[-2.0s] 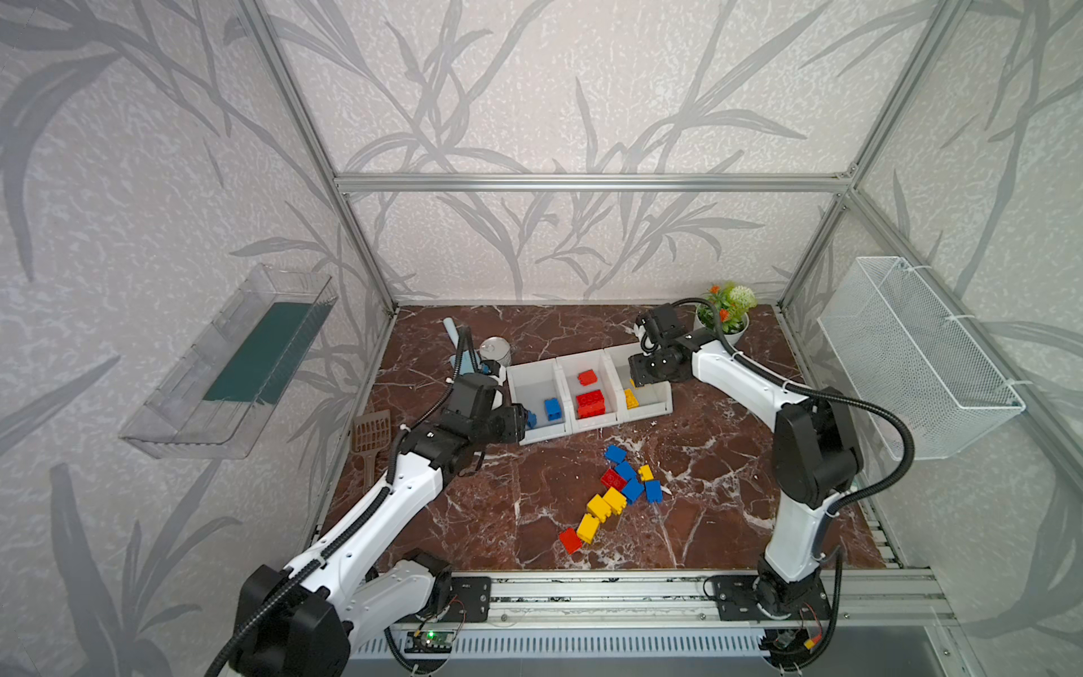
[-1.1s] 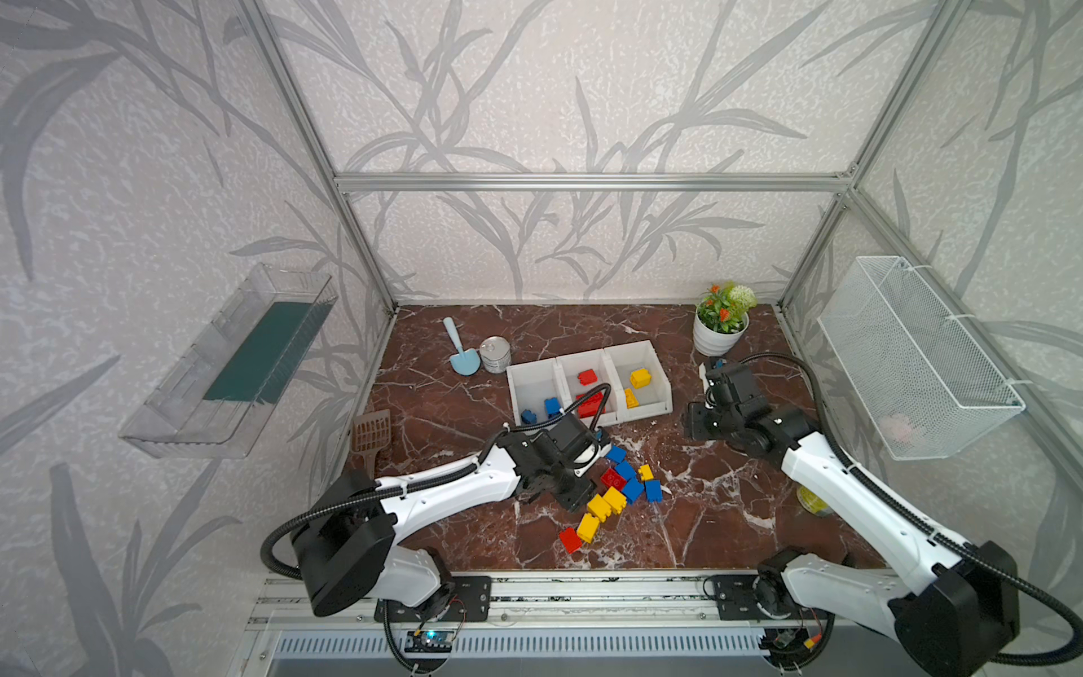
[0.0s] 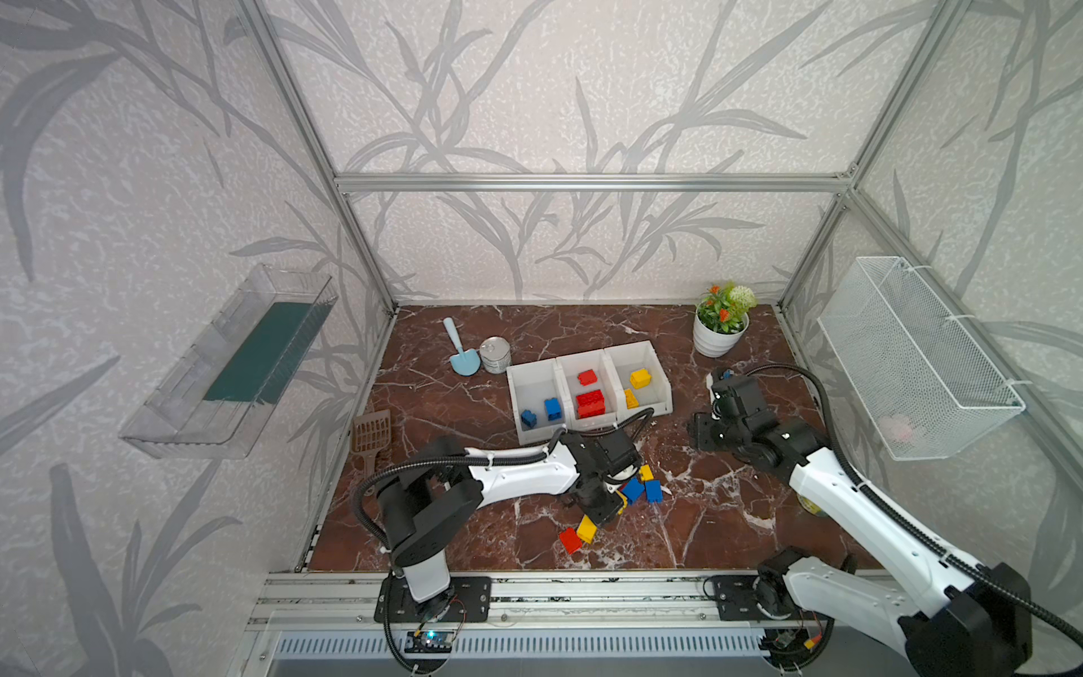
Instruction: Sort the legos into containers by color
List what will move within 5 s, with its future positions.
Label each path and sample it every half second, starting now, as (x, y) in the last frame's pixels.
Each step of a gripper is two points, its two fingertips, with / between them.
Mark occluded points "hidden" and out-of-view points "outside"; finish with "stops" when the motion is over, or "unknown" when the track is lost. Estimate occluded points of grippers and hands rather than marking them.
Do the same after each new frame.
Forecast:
robot's left gripper: (599, 505)/(613, 521) (593, 497)/(606, 510) (585, 438)/(599, 449) (627, 371)/(641, 380) (634, 372)/(648, 381) (635, 373)/(652, 383) (631, 368)/(648, 378) (586, 362)/(607, 370) (552, 381)/(574, 386) stops
robot's right gripper: (688, 426)/(716, 426) (690, 424)/(717, 425) (693, 424)/(720, 425) (695, 427)/(721, 428) (700, 440)/(727, 441) (701, 442)/(729, 444) (699, 447)/(726, 448) (664, 479)/(688, 471) (635, 491)/(657, 479) (630, 498)/(650, 486) (630, 500)/(647, 490)

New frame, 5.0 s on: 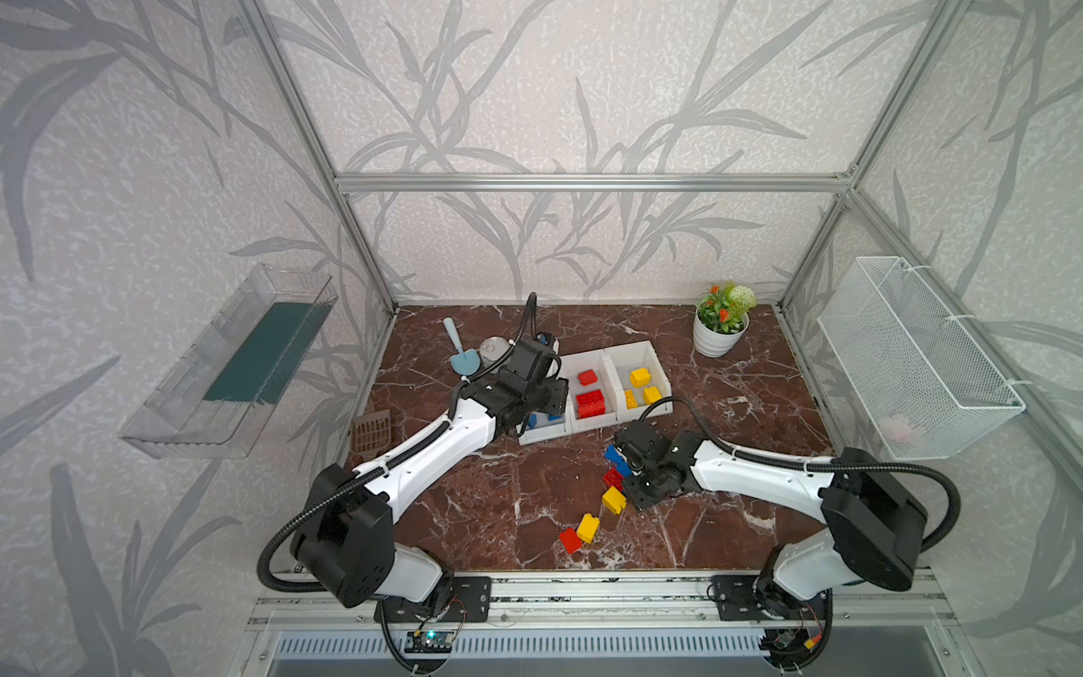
blue lego brick: hidden hidden hidden (582, 421) (558, 410) (547, 403) stops
robot's left gripper: (545, 386)/(568, 390) (545, 386)/(568, 390) (538, 388)/(561, 392) (501, 409)/(526, 409) (489, 424)/(515, 424) (488, 429)/(514, 429) (499, 430)/(524, 431) (527, 441)/(550, 445) (577, 462)/(598, 476) (604, 488)/(624, 506) (608, 494)/(627, 511)
robot's right gripper: (630, 500)/(647, 490) (627, 496)/(642, 487) (623, 478)/(638, 468) (573, 418)/(586, 408) (542, 399)/(555, 389) (540, 394)/(558, 380) (558, 397)/(577, 384) (618, 409)/(641, 401) (664, 440)/(690, 437) (697, 445)/(725, 447) (700, 451)/(728, 453)

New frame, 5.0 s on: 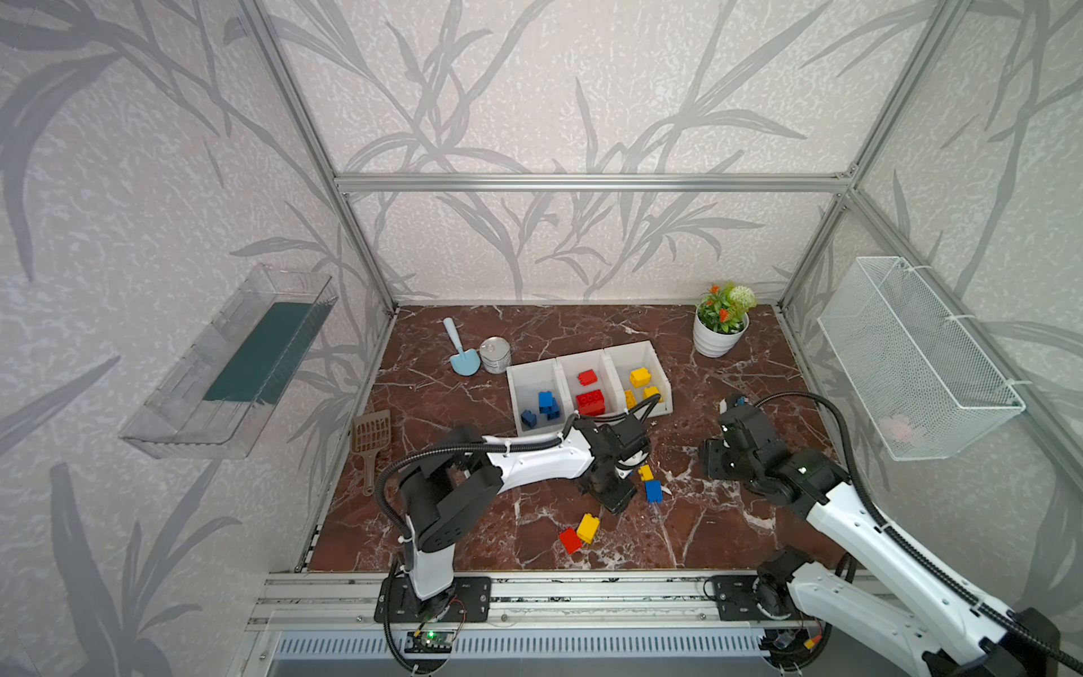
robot's left gripper: (608, 494)/(627, 511) (613, 496)/(626, 508) (631, 460)/(644, 470) (642, 354)/(655, 360) (623, 356)/(643, 362) (604, 349)/(625, 355) (533, 363)/(558, 365) (501, 385)/(527, 384) (496, 391)/(522, 389) (495, 394)/(520, 392) (490, 397)/(516, 395)
robot's right gripper: (700, 451)/(728, 453) (704, 451)/(732, 453) (709, 450)/(737, 453) (706, 449)/(733, 451) (701, 451)/(728, 452) (696, 447)/(723, 447) (655, 457)/(679, 450) (599, 470)/(619, 457) (592, 477)/(611, 463) (595, 478)/(607, 468) (586, 455)/(596, 447)

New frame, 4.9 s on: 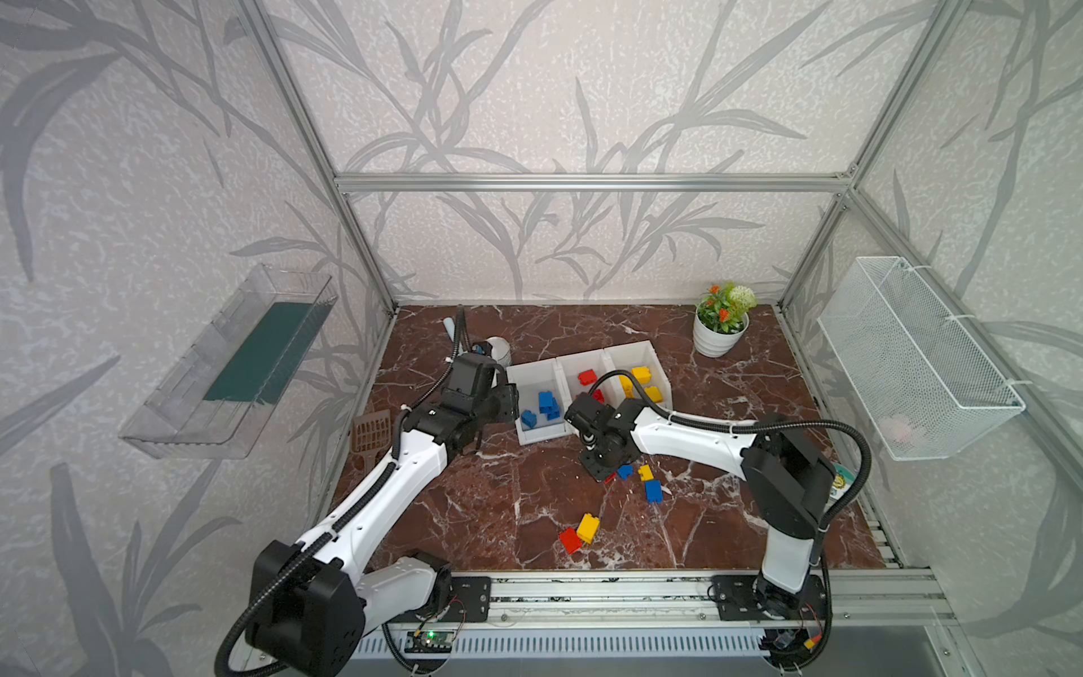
red lego brick: (606, 472) hidden hidden hidden (577, 381) (577, 381) (577, 381) (577, 381) (577, 381) (577, 381) hidden
robot's left gripper: (491, 396)/(517, 394) (488, 407)/(514, 405) (491, 411)/(516, 408) (495, 415)/(520, 412) (504, 418)/(529, 418) (548, 463)/(572, 476) (572, 507)/(597, 521) (583, 514)/(607, 528) (589, 518)/(601, 526) (619, 418)/(631, 424) (634, 365)/(647, 370)
robot's right gripper: (593, 471)/(603, 463) (577, 375)/(587, 369) (568, 376)/(586, 367) (576, 380)/(596, 371) (613, 397)/(636, 389) (647, 435)/(672, 428) (658, 445)/(685, 438) (662, 442)/(690, 436) (673, 440)/(701, 436) (694, 444)/(723, 444) (691, 454)/(719, 454)

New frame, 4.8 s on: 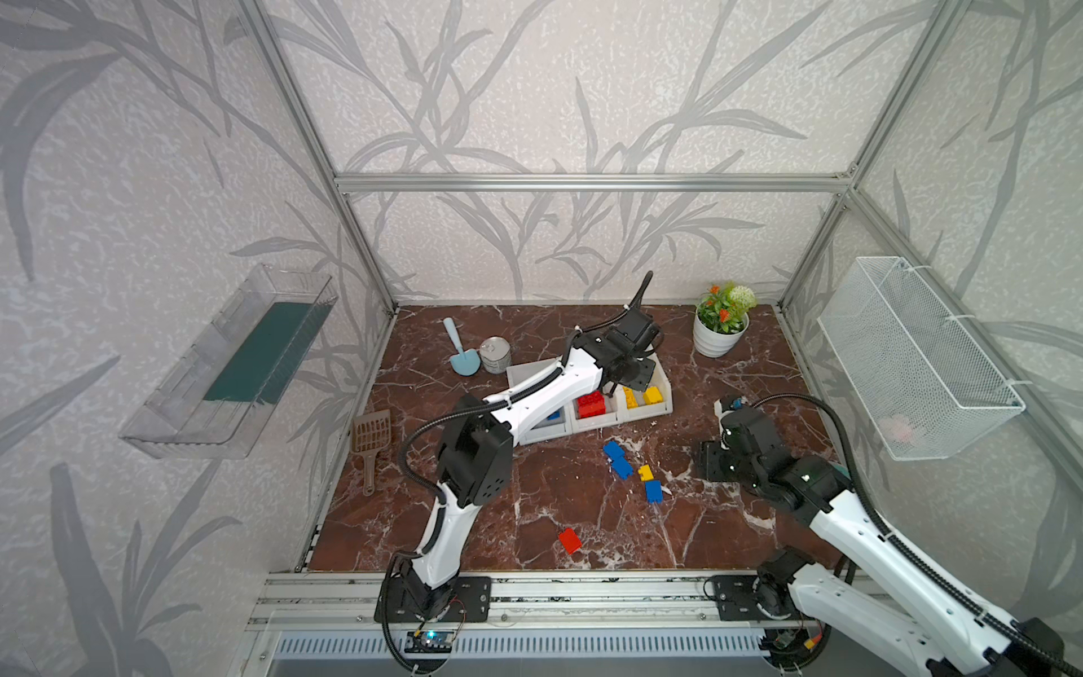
blue lego brick: (621, 465) (621, 465) (621, 465) (621, 465) (621, 465) hidden hidden hidden hidden hidden (530, 394)
robot's left gripper: (632, 370)/(644, 375) (631, 366)/(646, 371) (628, 367)/(646, 372) (575, 366)/(595, 368) (535, 383)/(557, 382) (525, 389)/(547, 387) (519, 389)/(542, 387) (515, 390)/(538, 387) (506, 398)/(529, 395) (495, 409)/(519, 405) (494, 412)/(517, 408)
robot's right gripper: (693, 451)/(721, 452) (691, 454)/(719, 455) (691, 457)/(720, 458) (676, 469)/(704, 467) (627, 470)/(652, 461) (614, 475)/(635, 465) (611, 477)/(629, 467) (611, 475)/(621, 469) (581, 436)/(591, 428) (530, 374)/(540, 368) (527, 382)/(544, 369)

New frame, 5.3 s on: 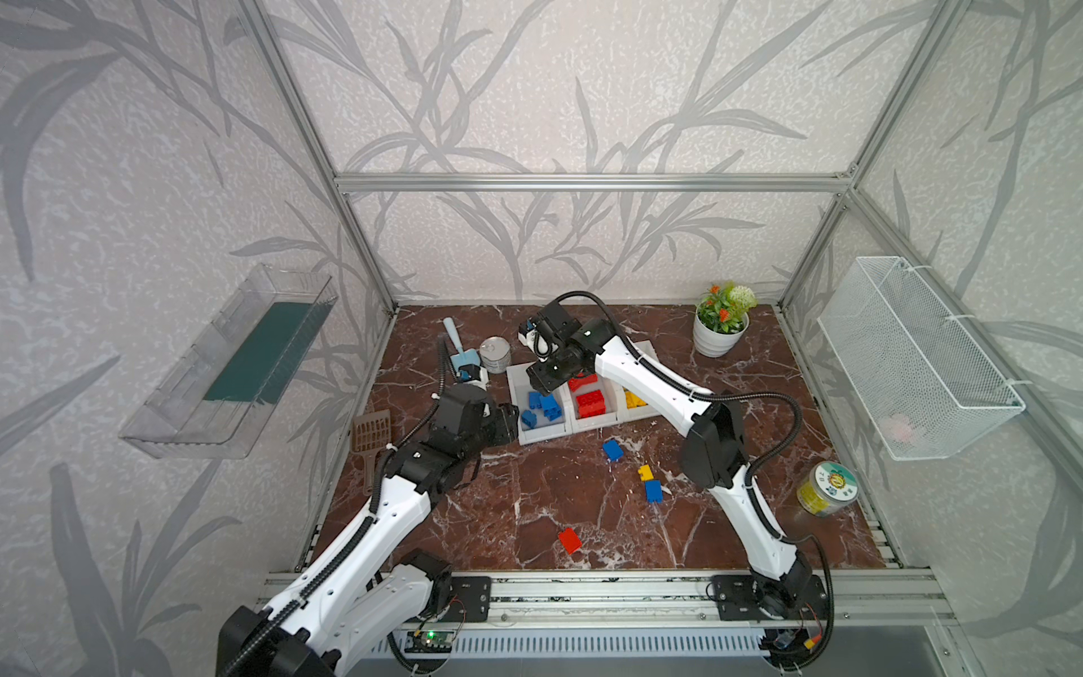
blue lego brick: (613, 449) (613, 449) (613, 449) (613, 449) hidden hidden hidden hidden hidden hidden (530, 398)
robot's left gripper: (494, 414)/(517, 409) (495, 416)/(519, 412) (509, 423)/(532, 420) (559, 424)/(583, 429) (602, 437)/(624, 452) (608, 439)/(628, 456) (612, 443)/(626, 456) (613, 440)/(626, 450) (550, 364)/(566, 367) (528, 368)/(548, 370) (525, 370)/(547, 371)
robot's right gripper: (532, 385)/(550, 373) (555, 382)/(574, 370) (621, 395)/(642, 387) (666, 429)/(690, 425) (683, 438)/(709, 438) (686, 442)/(713, 443) (689, 445)/(715, 446) (693, 444)/(719, 445) (694, 446)/(720, 448) stops

